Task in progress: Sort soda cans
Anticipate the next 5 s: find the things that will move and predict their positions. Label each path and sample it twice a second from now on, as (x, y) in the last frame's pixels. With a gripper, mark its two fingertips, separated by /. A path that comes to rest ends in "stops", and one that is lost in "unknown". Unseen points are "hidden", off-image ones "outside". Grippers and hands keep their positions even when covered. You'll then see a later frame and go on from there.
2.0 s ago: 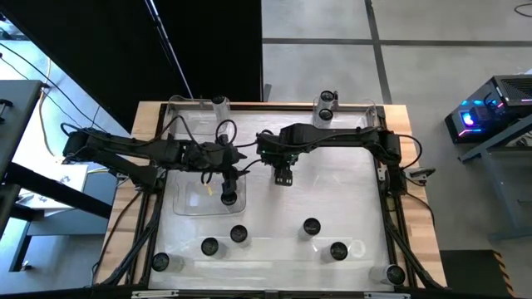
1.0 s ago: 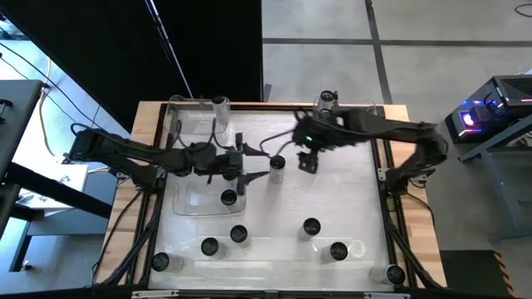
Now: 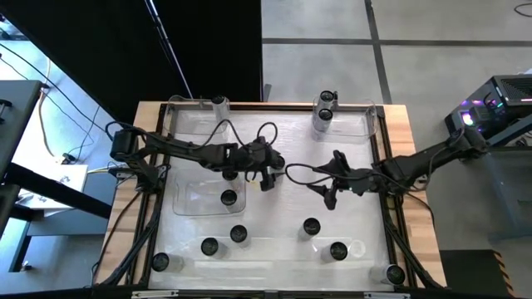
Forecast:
silver can with black top: (277, 169) (275, 162) (273, 153) (230, 128) (207, 114) (216, 117) (221, 119) stops
robot's left gripper: (280, 154)/(283, 173) (280, 157)/(284, 173) (275, 138)/(279, 153) (213, 97)/(223, 110) (209, 103)/(219, 113) (217, 105)/(226, 114) (218, 108)/(229, 117) (219, 105)/(229, 115) (213, 102)/(223, 115) (216, 132)/(222, 149) (222, 162)/(227, 180)
robot's right gripper: (307, 185)/(312, 170) (308, 189)/(313, 173) (308, 189)/(312, 173) (308, 186)/(313, 171) (307, 186)/(313, 171) (307, 186)/(313, 171) (307, 186)/(313, 171) (307, 185)/(313, 170) (307, 197)/(309, 179) (303, 236)/(305, 215) (320, 234)/(327, 216)

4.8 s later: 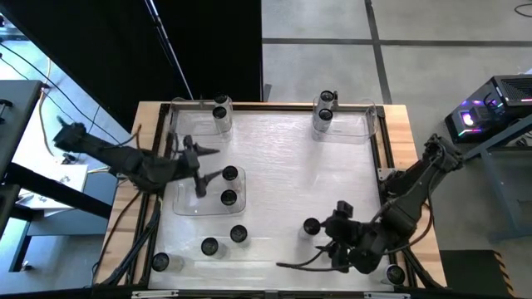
silver can with black top: (309, 229) (309, 229) (309, 229) (310, 230) (311, 229) (311, 226) (290, 210) (234, 177) (208, 180) stops
robot's left gripper: (220, 152)/(225, 170) (222, 166)/(227, 184) (222, 166)/(227, 184) (222, 166)/(227, 184) (222, 166)/(227, 184) (222, 166)/(227, 184) (221, 165)/(226, 183) (200, 148)/(206, 167) (188, 147)/(194, 164) (200, 172)/(203, 189) (201, 167)/(208, 182)
robot's right gripper: (315, 245)/(318, 225) (317, 232)/(323, 214) (311, 231)/(315, 214) (308, 236)/(311, 218) (305, 235)/(309, 218) (307, 237)/(311, 220) (290, 215)/(294, 200) (237, 178)/(238, 161) (208, 180)/(208, 165) (209, 179)/(210, 165) (207, 175)/(208, 162)

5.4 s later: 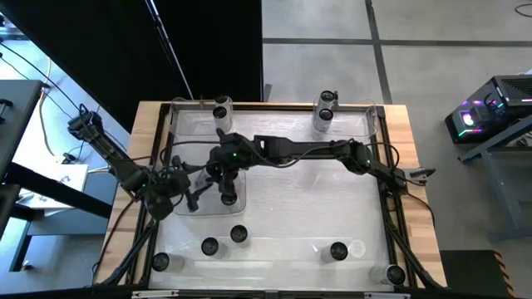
robot's right gripper: (207, 178)/(208, 164) (209, 178)/(209, 165) (207, 179)/(208, 158) (214, 186)/(214, 162) (238, 191)/(236, 166) (265, 183)/(269, 158) (277, 181)/(282, 157) stops

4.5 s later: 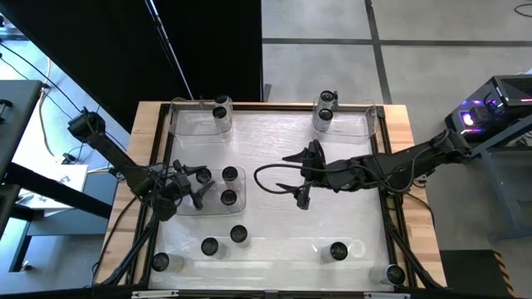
silver can with black top: (334, 252) (334, 252) (334, 252) (334, 252) (334, 252) (334, 252) (334, 252) (334, 252) (334, 252) (334, 252) (319, 247)
robot's left gripper: (207, 167)/(215, 181) (207, 165)/(215, 177) (214, 167)/(220, 181) (213, 165)/(220, 179) (211, 163)/(218, 177) (213, 161)/(219, 178) (219, 175)/(223, 194) (230, 186)/(234, 204) stops
robot's right gripper: (276, 183)/(282, 159) (277, 183)/(282, 159) (277, 183)/(282, 159) (277, 183)/(283, 160) (277, 183)/(283, 160) (277, 183)/(283, 160) (307, 214)/(308, 187) (336, 252)/(340, 228) (331, 259)/(335, 237) (328, 261)/(333, 238) (304, 251)/(307, 237)

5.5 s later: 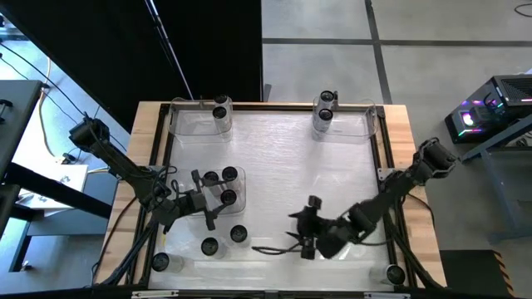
silver can with black top: (302, 227) (285, 222) (278, 221) (277, 221) (277, 222) (277, 222) (277, 222) (277, 222) (277, 222) (271, 220) (243, 211)
robot's left gripper: (228, 183)/(234, 200) (228, 184)/(234, 201) (228, 184)/(234, 201) (229, 183)/(235, 201) (257, 185)/(261, 203) (278, 203)/(275, 222) (284, 202)/(281, 224) (283, 204)/(282, 225) (284, 206)/(283, 227) (283, 210)/(282, 228) (277, 201)/(276, 218)
robot's right gripper: (287, 232)/(289, 218) (267, 226)/(267, 212) (263, 229)/(263, 212) (260, 219)/(261, 200) (284, 205)/(288, 186) (309, 220)/(316, 201) (315, 225)/(322, 207) (312, 232)/(319, 213) stops

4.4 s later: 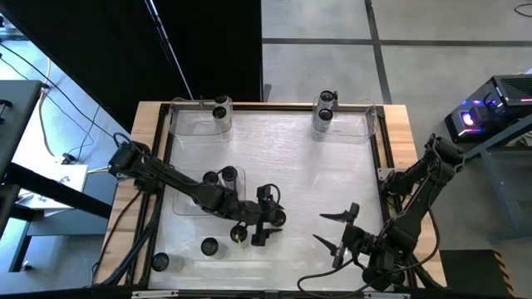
silver can with black top: (277, 222) (249, 212) (221, 203) (205, 198) (208, 198) (210, 198) stops
robot's left gripper: (283, 209)/(282, 229) (283, 207)/(281, 223) (229, 189)/(230, 209) (202, 182)/(204, 200) (207, 189)/(209, 204) (212, 185)/(216, 200) (214, 182)/(218, 198) (216, 182)/(220, 199) (219, 185)/(220, 205) (225, 199)/(226, 219) (228, 211)/(226, 231)
robot's right gripper: (313, 234)/(320, 215) (313, 234)/(320, 215) (313, 233)/(320, 214) (313, 231)/(320, 213) (313, 230)/(321, 212) (313, 230)/(321, 212) (313, 230)/(321, 212) (313, 230)/(321, 212) (294, 227)/(300, 210) (251, 236)/(251, 216) (244, 238)/(240, 215)

